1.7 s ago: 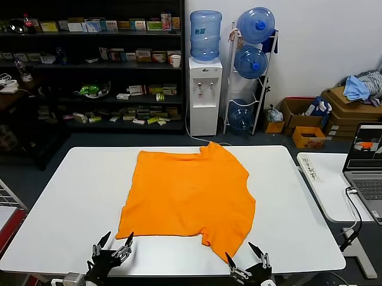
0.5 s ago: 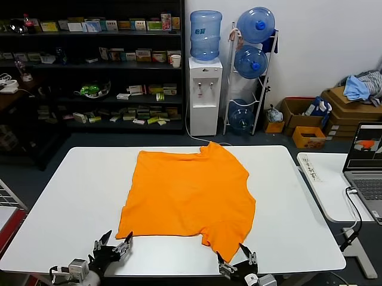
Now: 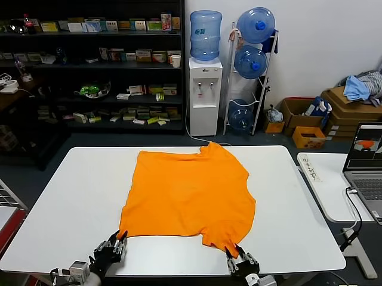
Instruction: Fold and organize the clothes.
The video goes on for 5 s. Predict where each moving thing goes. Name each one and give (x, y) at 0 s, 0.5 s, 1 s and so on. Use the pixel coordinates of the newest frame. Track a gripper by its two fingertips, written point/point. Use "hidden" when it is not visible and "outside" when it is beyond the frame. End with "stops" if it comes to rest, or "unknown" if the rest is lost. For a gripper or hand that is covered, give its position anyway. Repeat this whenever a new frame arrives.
robot's left gripper: (120, 229)/(127, 229) (121, 229)/(123, 229) (117, 238)/(118, 238) (122, 209)/(123, 209) (130, 191)/(132, 191) (124, 190)/(137, 191) (120, 210)/(141, 212) (118, 211)/(138, 212) (119, 211)/(137, 212) (125, 212)/(131, 213) (123, 212)/(124, 212)
robot's right gripper: (236, 244)/(229, 246) (239, 244)/(237, 245) (246, 254)/(244, 255) (244, 217)/(242, 218) (237, 195)/(233, 195) (244, 191)/(228, 194) (259, 211)/(237, 216) (265, 220)/(242, 224) (262, 222)/(242, 225) (256, 225)/(250, 226) (254, 226)/(252, 226)

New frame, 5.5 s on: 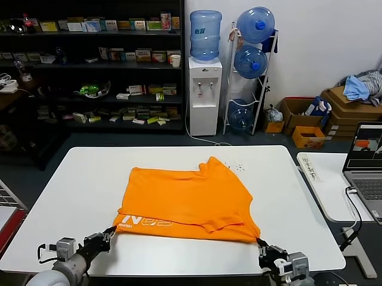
orange T-shirt: (188, 203) (191, 214) (190, 214) (190, 214) (190, 214) (190, 214) (190, 214) (190, 214) (189, 213) (188, 216) (188, 221)
robot's left gripper: (116, 223)/(117, 223) (118, 239)/(120, 240) (111, 209)/(126, 210) (114, 179)/(134, 177) (123, 176)/(141, 174) (128, 174)/(145, 173) (131, 176)/(143, 175) (136, 175)/(137, 175) (131, 173)/(133, 173) (131, 178)/(132, 178) (135, 185)/(136, 185)
robot's right gripper: (261, 241)/(259, 241) (268, 249)/(262, 250) (267, 201)/(248, 203) (241, 164)/(221, 163) (226, 161)/(207, 161) (223, 163)/(206, 164) (220, 166)/(210, 166) (216, 165)/(215, 165) (220, 161)/(218, 161) (232, 172)/(230, 172) (237, 193)/(235, 193)

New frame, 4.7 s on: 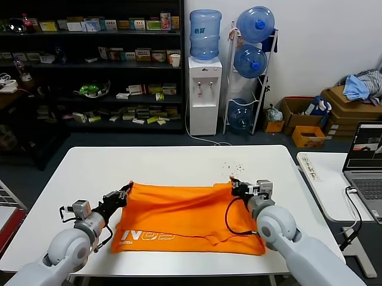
orange T-shirt: (188, 218) (188, 223) (189, 226) (189, 227) (189, 227) (189, 227) (189, 226) (170, 225) (117, 219) (101, 219) (119, 220)
robot's left gripper: (132, 181)/(133, 181) (135, 186)/(136, 186) (127, 193)/(134, 195) (118, 210)/(138, 213) (115, 214)/(136, 215) (120, 216)/(134, 217) (127, 215)/(129, 215) (114, 208)/(116, 208) (55, 196)/(58, 197) (47, 190)/(49, 190) (104, 197)/(106, 197)
robot's right gripper: (235, 180)/(233, 180) (238, 200)/(236, 201) (246, 206)/(236, 207) (263, 203)/(240, 205) (267, 201)/(244, 202) (269, 201)/(245, 202) (269, 200)/(245, 201) (267, 200)/(244, 201) (265, 199)/(241, 200) (263, 201)/(240, 202) (263, 204)/(240, 204)

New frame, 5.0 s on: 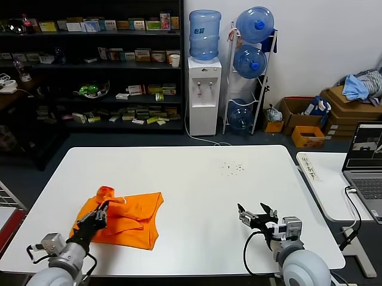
orange T-shirt: (119, 220) (123, 220) (125, 220) (124, 220) (124, 220) (124, 220) (124, 220) (125, 220) (126, 220) (122, 215) (100, 209)
robot's left gripper: (104, 197)/(106, 197) (132, 193)/(134, 193) (138, 194)/(144, 193) (114, 199)/(133, 198) (82, 210)/(104, 209) (79, 209)/(101, 207) (83, 212)/(100, 210) (92, 212)/(96, 211) (95, 208)/(96, 208) (97, 190)/(98, 190) (79, 182)/(81, 182)

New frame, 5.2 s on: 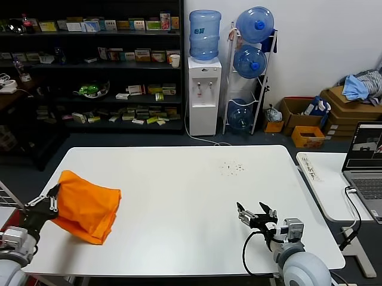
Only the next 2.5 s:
orange T-shirt: (86, 207) (72, 209) (118, 209) (136, 212) (155, 214) (174, 217)
robot's left gripper: (63, 180)/(64, 180) (46, 181)/(48, 181) (131, 188)/(132, 188) (191, 200)/(192, 199) (195, 192)/(196, 192) (172, 191)/(183, 191)
robot's right gripper: (262, 203)/(239, 202) (262, 203)/(239, 202) (265, 205)/(242, 204) (269, 209)/(246, 207) (269, 209)/(246, 207) (278, 189)/(255, 189)

